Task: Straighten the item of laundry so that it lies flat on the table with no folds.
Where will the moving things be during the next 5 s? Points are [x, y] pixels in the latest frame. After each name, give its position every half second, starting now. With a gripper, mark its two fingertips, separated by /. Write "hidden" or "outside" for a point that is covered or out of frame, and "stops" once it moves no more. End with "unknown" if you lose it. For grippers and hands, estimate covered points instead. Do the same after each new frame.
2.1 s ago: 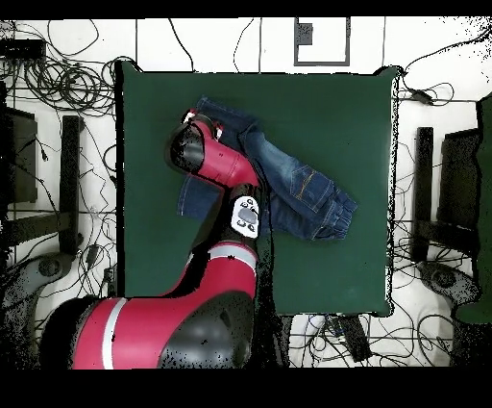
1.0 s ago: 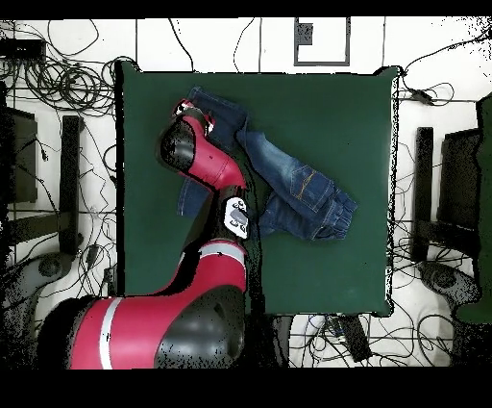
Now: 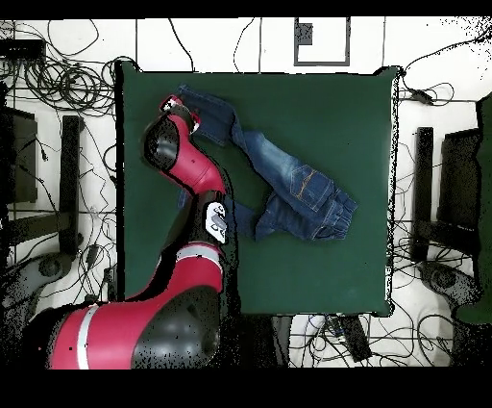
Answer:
gripper: [185, 95]/[195, 106] [173, 97]/[183, 108] [173, 96]/[183, 108] [173, 96]/[183, 108] [169, 95]/[178, 108] [169, 95]/[177, 108] [168, 96]/[176, 109] [162, 103]/[171, 116] [161, 121]/[171, 133] [168, 130]/[178, 142] [169, 134]/[179, 145]

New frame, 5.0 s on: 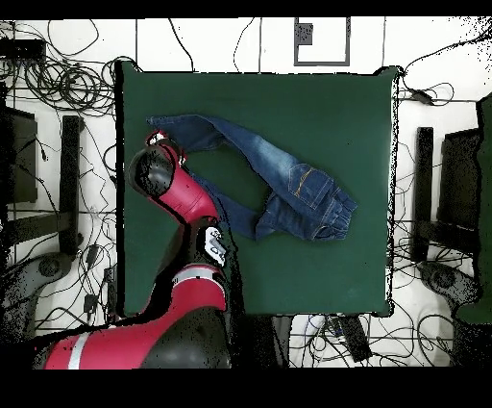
gripper: [169, 134]/[179, 145] [162, 142]/[173, 153] [145, 165]/[156, 176] [157, 151]/[167, 164] [205, 143]/[212, 158] [214, 158]/[222, 171] [199, 170]/[209, 182] [201, 178]/[211, 189] [207, 182]/[217, 192] [207, 181]/[218, 192] [221, 189]/[231, 199]

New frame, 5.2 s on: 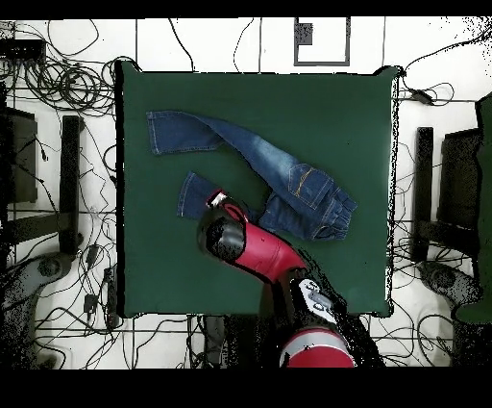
gripper: [226, 193]/[236, 203] [226, 196]/[236, 206] [224, 194]/[234, 204] [244, 195]/[253, 206] [252, 198]/[261, 209] [250, 199]/[259, 210] [245, 193]/[255, 204] [245, 174]/[256, 184] [256, 177]/[266, 187] stops

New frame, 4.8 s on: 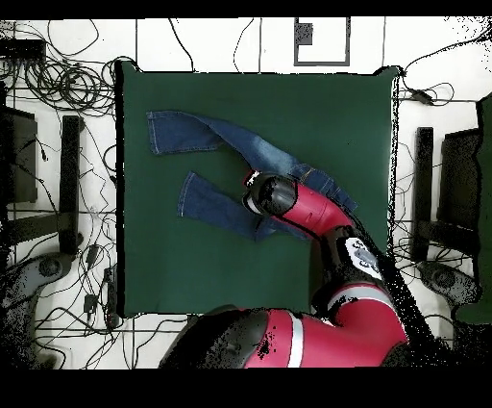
gripper: [256, 180]/[266, 190] [263, 177]/[272, 188] [272, 173]/[282, 184] [279, 166]/[290, 176] [281, 164]/[292, 175] [284, 164]/[295, 174] [293, 159]/[303, 170] [292, 156]/[303, 167] [291, 158]/[302, 169] [288, 169]/[299, 180] [284, 180]/[295, 191]

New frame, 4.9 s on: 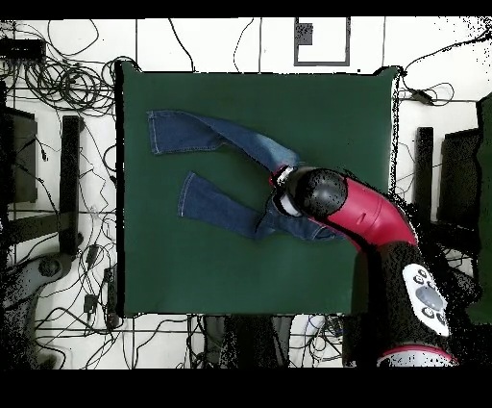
gripper: [284, 179]/[295, 190] [284, 180]/[295, 191] [284, 174]/[295, 185] [282, 177]/[293, 187] [279, 182]/[289, 192] [277, 186]/[288, 196] [275, 191]/[285, 201] stops

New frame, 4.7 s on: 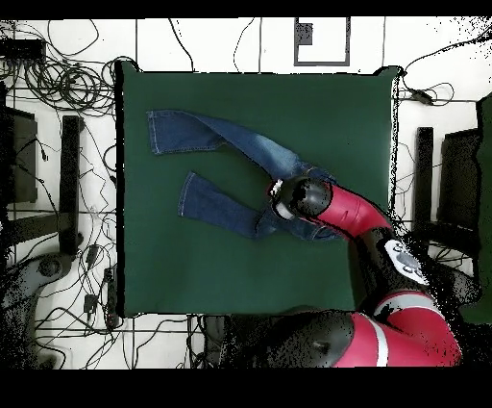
blue denim jeans: [258, 176] [258, 176] [258, 176] [258, 176] [264, 171] [270, 166] stops
gripper: [275, 191]/[286, 200] [276, 191]/[286, 200] [275, 191]/[286, 200] [276, 191]/[288, 198] [290, 180]/[302, 187] [306, 161]/[319, 168] [311, 159]/[324, 166] [312, 158]/[324, 165] [309, 165]/[320, 174] [302, 167]/[313, 177] [301, 167]/[311, 177]

